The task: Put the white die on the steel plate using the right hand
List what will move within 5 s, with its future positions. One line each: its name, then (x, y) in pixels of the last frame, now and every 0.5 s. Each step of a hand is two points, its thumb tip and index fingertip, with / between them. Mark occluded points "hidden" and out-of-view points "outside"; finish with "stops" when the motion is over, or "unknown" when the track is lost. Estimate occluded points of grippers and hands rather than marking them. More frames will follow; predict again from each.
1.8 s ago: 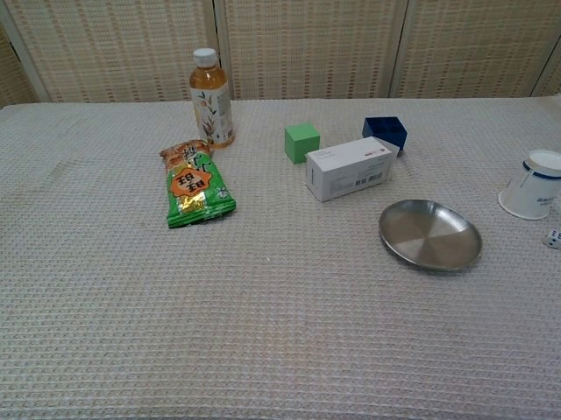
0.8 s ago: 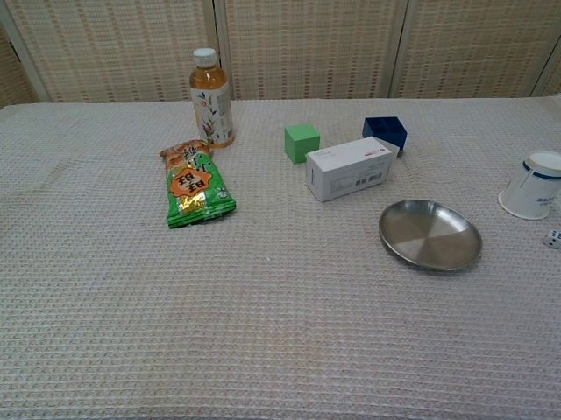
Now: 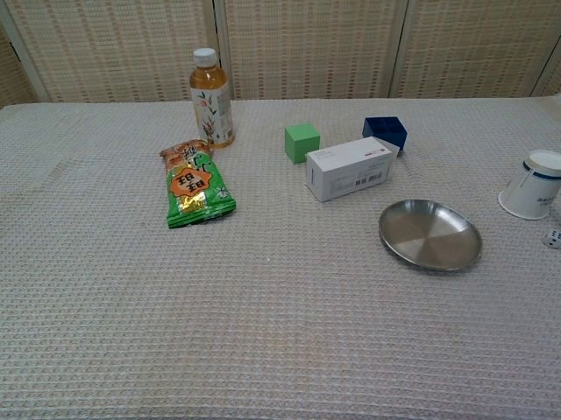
white die: (553, 239) (553, 239) (553, 239) (553, 239) (551, 237) (546, 235) (490, 228) (438, 230) (425, 235) stops
right robot hand: outside (559, 250)/(556, 228) (559, 249)/(546, 230) (559, 246)/(542, 233) (555, 245)/(540, 233) (547, 243)/(534, 232) (492, 237)/(479, 227) (442, 236)/(428, 223) (444, 219)/(422, 192) (491, 182)/(462, 127) (534, 177)/(505, 106)

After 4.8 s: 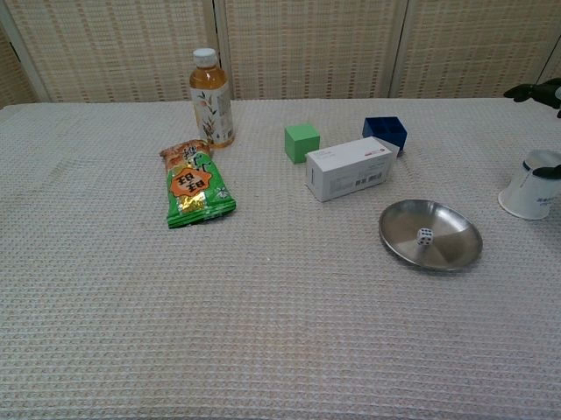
white paper cup: (533, 185) (533, 185) (533, 185) (530, 183) (511, 175) (430, 203) (420, 214) (417, 214) (415, 219) (429, 201) (426, 216)
right robot hand: (533, 172)/(504, 95) (536, 183)/(507, 122) (543, 188)/(514, 136) (539, 191)/(517, 158) (517, 184)/(498, 150) (442, 211)/(414, 175) (431, 223)/(406, 190) (425, 225)/(401, 194) (421, 232)/(397, 203) (434, 217)/(411, 188) (427, 234)/(404, 211)

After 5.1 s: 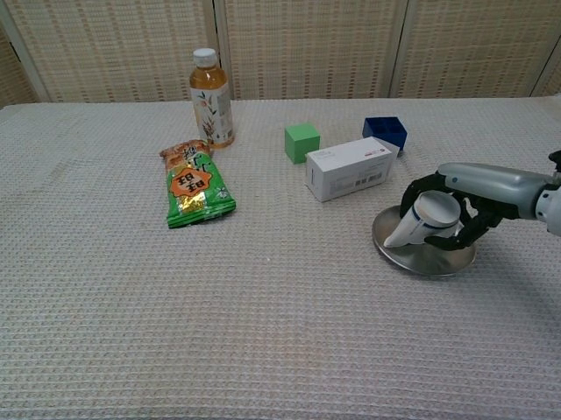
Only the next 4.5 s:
white paper cup: (425, 220) (430, 204) (421, 208) (412, 218) (408, 220) (417, 202) (463, 183) (529, 169) (527, 185) (519, 199)
round steel plate: (424, 240) (424, 239) (423, 241) (418, 244) (413, 245) stops
right robot hand: (424, 240)/(401, 217) (429, 216)/(410, 194) (419, 221)/(400, 199) (410, 230)/(390, 208) (407, 232)/(386, 210) (415, 215)/(395, 193) (461, 197)/(443, 173) (528, 184)/(511, 157) (529, 203)/(505, 167) (532, 199)/(508, 129)

